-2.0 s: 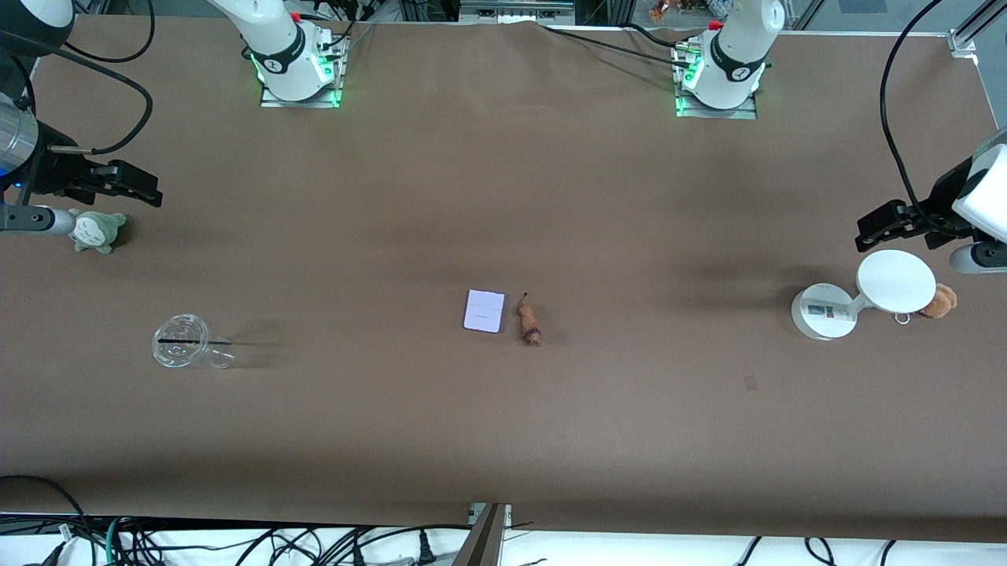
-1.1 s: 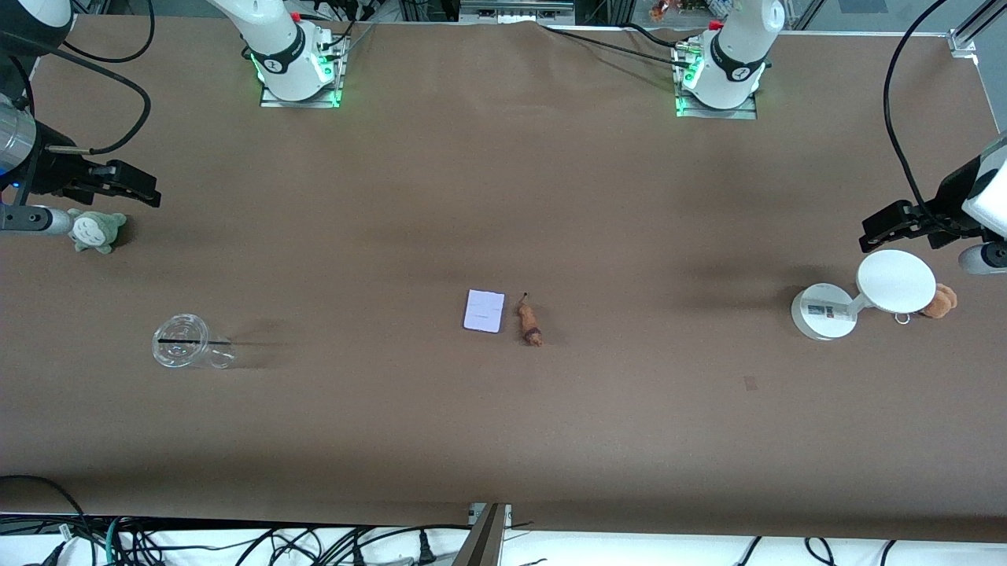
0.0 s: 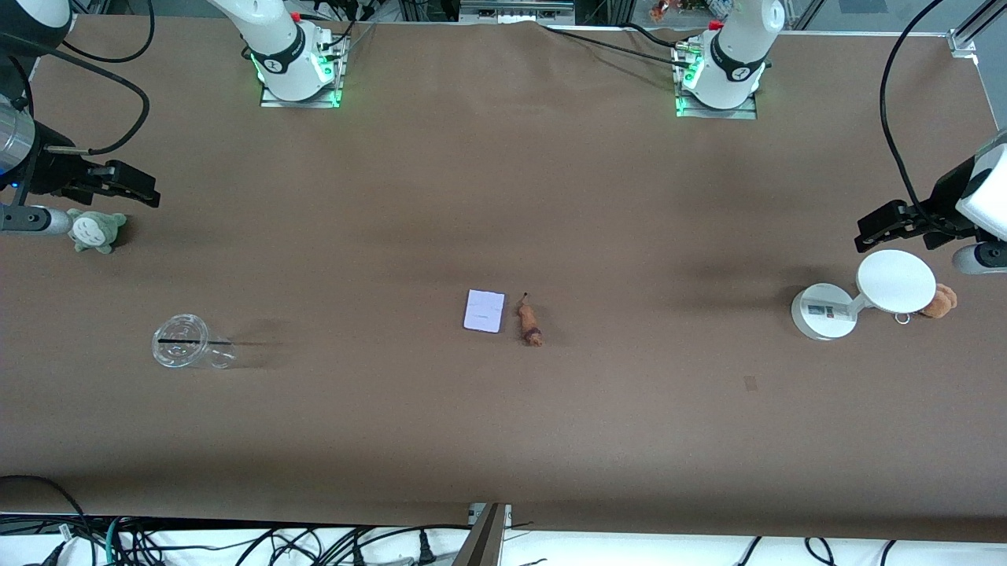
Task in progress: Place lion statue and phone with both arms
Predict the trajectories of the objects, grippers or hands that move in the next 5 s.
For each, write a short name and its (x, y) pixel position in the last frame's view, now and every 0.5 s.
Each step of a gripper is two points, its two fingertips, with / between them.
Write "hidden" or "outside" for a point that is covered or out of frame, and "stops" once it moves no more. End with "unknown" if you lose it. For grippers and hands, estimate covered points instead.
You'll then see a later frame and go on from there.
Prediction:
robot's left gripper: (860, 246)/(923, 242) (858, 246)/(921, 243) (857, 247)/(919, 244) (841, 250)/(902, 248) (746, 264)/(802, 262) (623, 287)/(675, 284) (519, 323)/(563, 315) (500, 330)/(540, 321) (504, 332)/(544, 323) (516, 329)/(533, 325) (536, 344)/(552, 343)
robot's right gripper: (94, 199)/(155, 201) (95, 200)/(155, 202) (95, 200)/(155, 202) (95, 200)/(156, 202) (103, 205)/(163, 207) (129, 220)/(185, 222) (156, 241)/(210, 241) (231, 279)/(282, 279) (265, 297)/(313, 296) (296, 310)/(341, 309) (337, 315)/(381, 316)

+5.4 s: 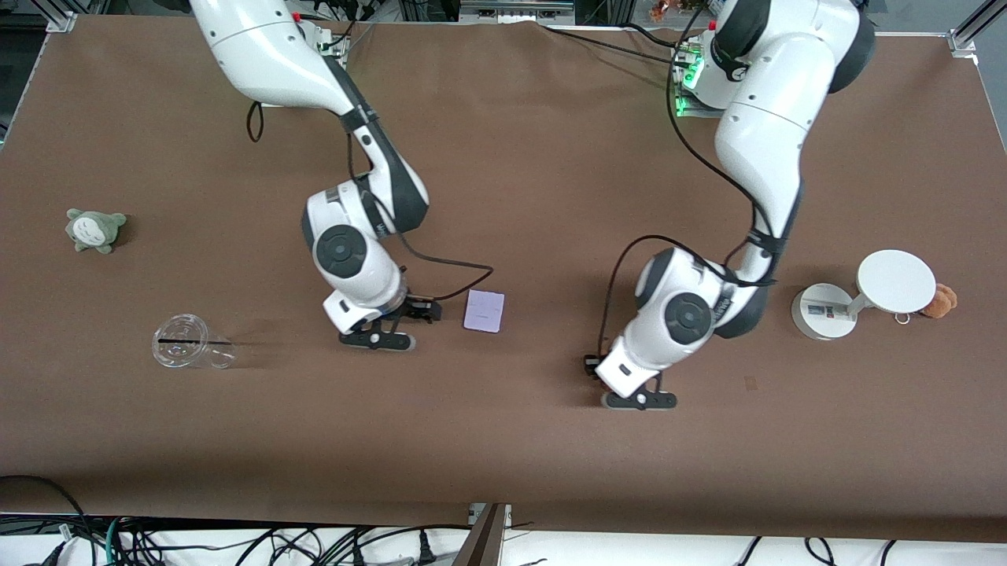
lavender folded phone: (485, 311) (485, 311) (485, 311) (438, 325) (382, 342) (334, 351) (298, 348) (283, 347) stops
brown lion statue: hidden (703, 355) (727, 339) (740, 333) (751, 329) (757, 328) stops
robot's left gripper: (595, 373)/(611, 373) (676, 364)/(691, 365) (714, 344)/(728, 346) (732, 334)/(746, 336) (741, 332)/(755, 334) (743, 330)/(758, 332) (746, 333)/(760, 336) (744, 341)/(759, 344) (738, 340)/(769, 346) (747, 344)/(788, 353) (781, 323)/(832, 335)
robot's right gripper: (387, 315)/(429, 319) (449, 308)/(489, 313) (467, 305)/(506, 309) (468, 310)/(502, 313) (399, 337)/(436, 338) (304, 347)/(341, 347) (276, 345)/(312, 343) (254, 346)/(290, 343) (253, 347)/(293, 344) (248, 357)/(295, 351) (173, 318)/(229, 314)

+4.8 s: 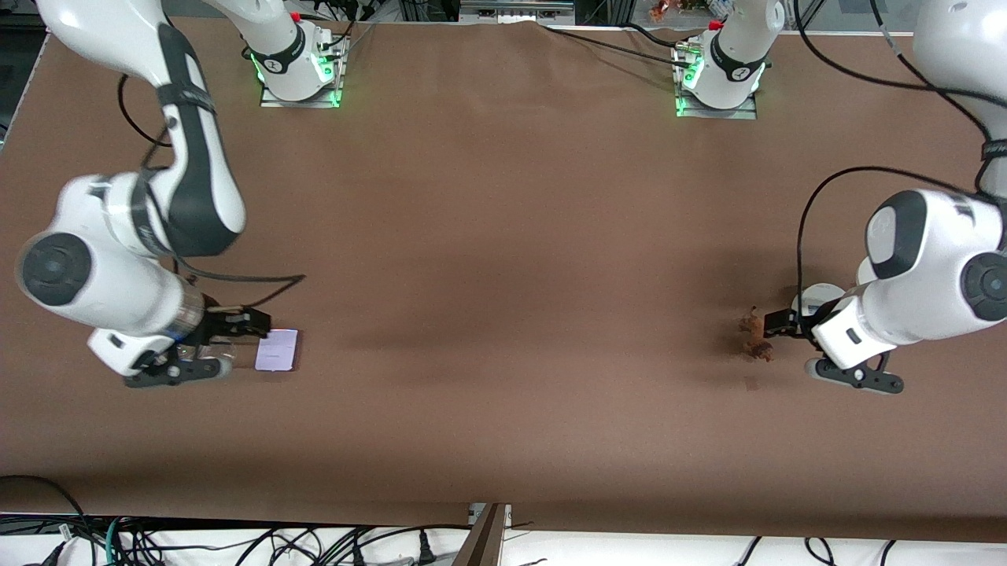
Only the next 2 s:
robot's left gripper: (766, 333)/(814, 344) (801, 301)/(856, 313) (848, 248)/(915, 258) (885, 231)/(952, 236) (897, 232)/(963, 235)
robot's right gripper: (210, 339)/(263, 333) (131, 269)/(191, 266) (68, 210)/(130, 209) (76, 190)/(139, 187) (78, 191)/(141, 189)

